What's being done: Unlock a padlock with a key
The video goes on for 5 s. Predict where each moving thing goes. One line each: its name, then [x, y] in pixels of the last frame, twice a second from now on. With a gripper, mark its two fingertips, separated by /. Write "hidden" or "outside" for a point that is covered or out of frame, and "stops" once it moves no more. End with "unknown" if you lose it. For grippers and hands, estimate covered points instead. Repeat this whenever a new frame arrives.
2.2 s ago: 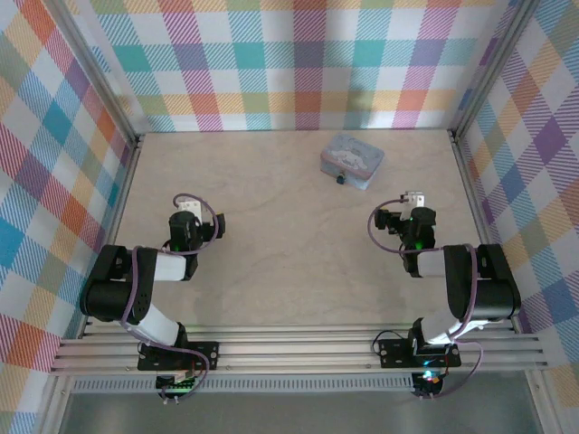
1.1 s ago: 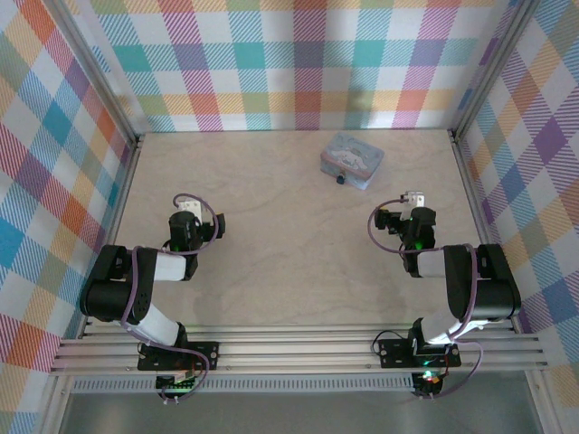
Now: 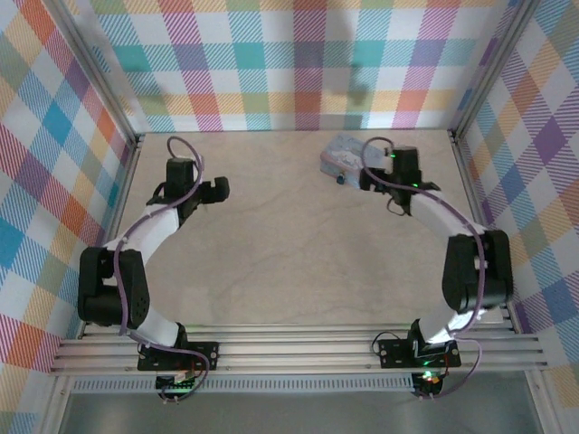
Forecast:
light blue tin box: [352, 162] [349, 166] [347, 170] [337, 186] [324, 205] [324, 205] [317, 204] [300, 202] [289, 201] stops
small teal padlock: [340, 179] [338, 183] [337, 187] [327, 204] [314, 225] [314, 225] [309, 225] [296, 225] [288, 224] stops
robot's left gripper: [190, 184]/[221, 183] [211, 202]/[236, 198] [226, 210]/[249, 205] [230, 206]/[251, 199] [246, 191]/[264, 184] [274, 193]/[289, 189] [292, 192]/[302, 188] [272, 202]/[282, 200] [243, 202]/[260, 197] [194, 196]/[207, 188] [198, 203]/[207, 198]
robot's right gripper: [370, 174]/[402, 176] [335, 148]/[364, 144] [328, 159]/[352, 154] [313, 193]/[334, 185] [316, 190]/[343, 189] [343, 215]/[364, 228] [333, 201]/[351, 212] [311, 192]/[330, 199] [298, 190]/[320, 199] [308, 193]/[330, 204] [315, 207]/[337, 218]

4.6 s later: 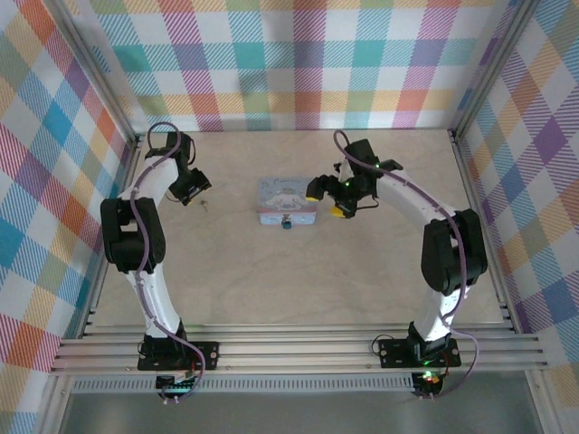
small keys on a ring: [204, 205] [204, 205] hidden hidden [261, 191] [292, 186] [302, 187] [307, 189] [309, 190] [309, 193] [307, 196]
robot's left gripper: [193, 197]/[205, 189] [198, 203]/[207, 198] [205, 205]/[207, 204] [217, 204]/[217, 204] [264, 185]/[264, 185] [300, 181]/[300, 181] [309, 186]/[309, 186] [305, 186]/[305, 186] [311, 184]/[311, 184] [311, 187]/[311, 187] [306, 196]/[306, 196]
robot's right gripper: [310, 197]/[332, 207] [315, 207]/[337, 217] [317, 209]/[340, 219] [318, 209]/[337, 219] [310, 193]/[321, 204] [312, 173]/[317, 182] [313, 164]/[317, 175] [318, 161]/[322, 173] [306, 166]/[309, 180] [304, 168]/[305, 175] [305, 170]/[305, 171]

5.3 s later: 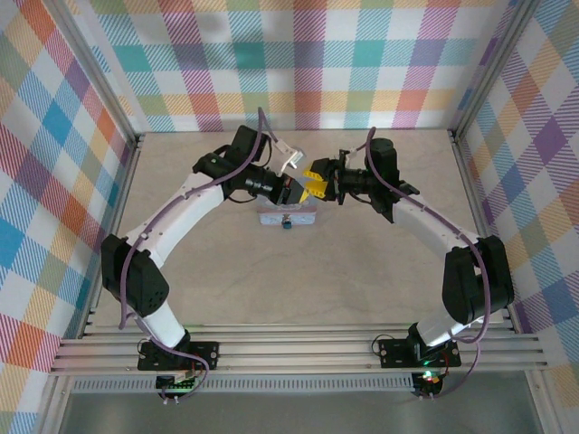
small keys on a ring: [306, 198] [307, 191] [306, 193] [308, 188] [311, 184] [313, 175] [309, 173] [308, 173] [304, 175] [301, 179] [298, 183]
robot's left gripper: [305, 194]/[305, 194] [305, 184]/[305, 185] [305, 192]/[305, 192] [303, 195]/[304, 196] [290, 185]/[298, 184] [302, 175]/[305, 171] [310, 175]/[315, 176] [303, 181]/[310, 183] [306, 176]/[309, 177] [299, 180]/[299, 180] [297, 191]/[297, 191]
robot's right gripper: [305, 169]/[307, 180] [302, 172]/[305, 185] [303, 180]/[303, 183] [305, 185]/[305, 186] [312, 171]/[313, 171] [313, 159]/[313, 159] [310, 156]/[310, 156] [309, 158]/[309, 159] [303, 159]/[303, 159] [300, 162]/[300, 165] [296, 169]/[297, 176]

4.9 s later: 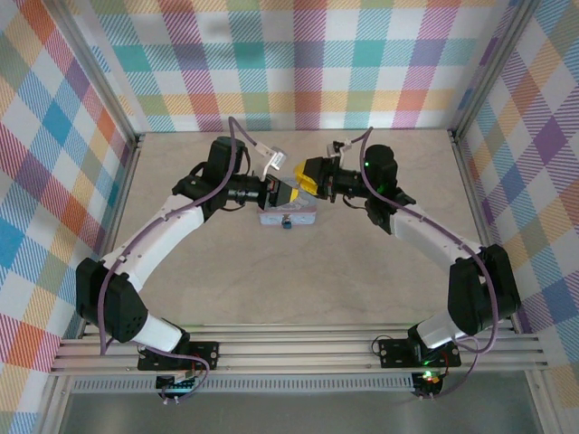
small keys on a ring: [299, 183] [298, 186] [301, 183] [304, 177] [297, 173] [293, 176] [295, 181] [296, 191] [289, 191] [284, 184] [290, 184]
robot's left gripper: [297, 191]/[297, 191] [297, 192]/[297, 192] [276, 179]/[284, 181] [282, 168]/[286, 169] [288, 171]/[291, 171] [291, 171]/[293, 171] [295, 174]/[295, 174] [295, 187]/[295, 187] [285, 186]/[285, 186] [280, 182]/[280, 182] [287, 188]/[287, 188]
robot's right gripper: [296, 166]/[298, 173] [296, 174]/[296, 174] [301, 166]/[301, 167] [302, 161]/[302, 160] [296, 154]/[296, 153] [291, 157]/[292, 157] [293, 158]/[293, 158] [298, 154]/[302, 156] [299, 160]/[304, 164] [291, 162]/[296, 169] [290, 164]/[295, 172]

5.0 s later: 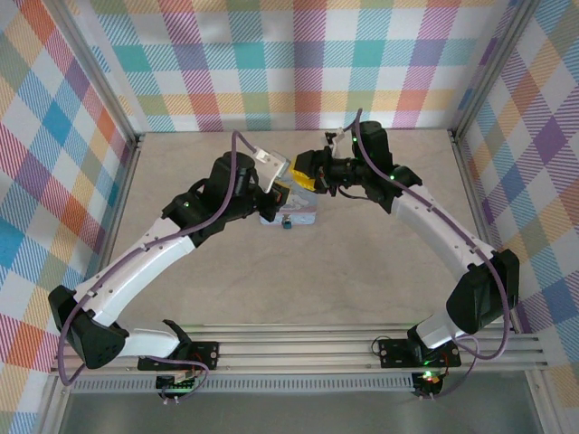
small keys on a ring: [290, 184] hidden hidden [294, 173] [293, 173] [291, 172] [293, 172] [295, 175] stops
robot's left gripper: [287, 188]/[287, 188] [288, 185]/[288, 185] [284, 181]/[294, 189] [258, 169]/[273, 174] [278, 162]/[282, 163] [284, 164]/[286, 164] [291, 168]/[292, 167] [297, 173]/[297, 172] [293, 172]/[295, 172] [295, 171]/[296, 171] [297, 170]/[297, 170]
robot's right gripper: [290, 164]/[295, 172] [289, 171]/[292, 176] [290, 174]/[291, 174] [294, 156]/[295, 155] [292, 153]/[293, 153] [291, 152]/[291, 151] [292, 152]/[292, 152] [293, 157]/[293, 156] stops

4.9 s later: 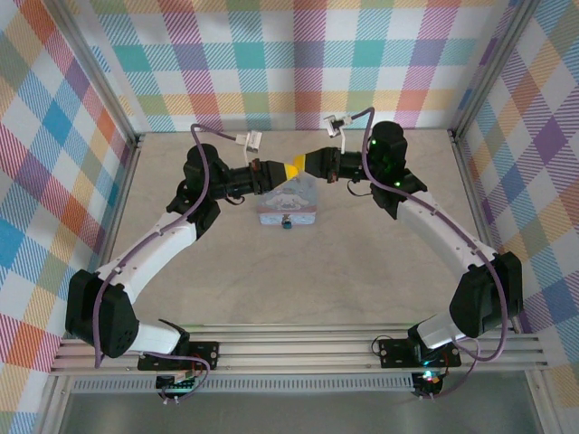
small keys on a ring: [298, 175] [292, 185] [265, 217] [251, 242] [245, 253] [246, 251] [242, 258] [239, 263] [237, 264] [238, 264] [242, 261]
robot's left gripper: [297, 170]/[297, 170] [288, 182]/[288, 182] [260, 215]/[260, 215] [244, 249]/[244, 249] [242, 251]/[242, 251] [243, 249]/[243, 249] [238, 260]/[238, 260] [234, 263]/[234, 263] [233, 264]/[233, 264] [232, 265]/[232, 265] [239, 259]/[239, 259]
robot's right gripper: [295, 156]/[295, 156] [300, 159]/[307, 160] [286, 201]/[295, 202] [283, 221]/[293, 221] [285, 217]/[297, 216] [288, 216]/[300, 216] [287, 215]/[301, 215] [283, 218]/[298, 217] [283, 215]/[296, 214] [286, 214]/[292, 213] [287, 218]/[293, 217]

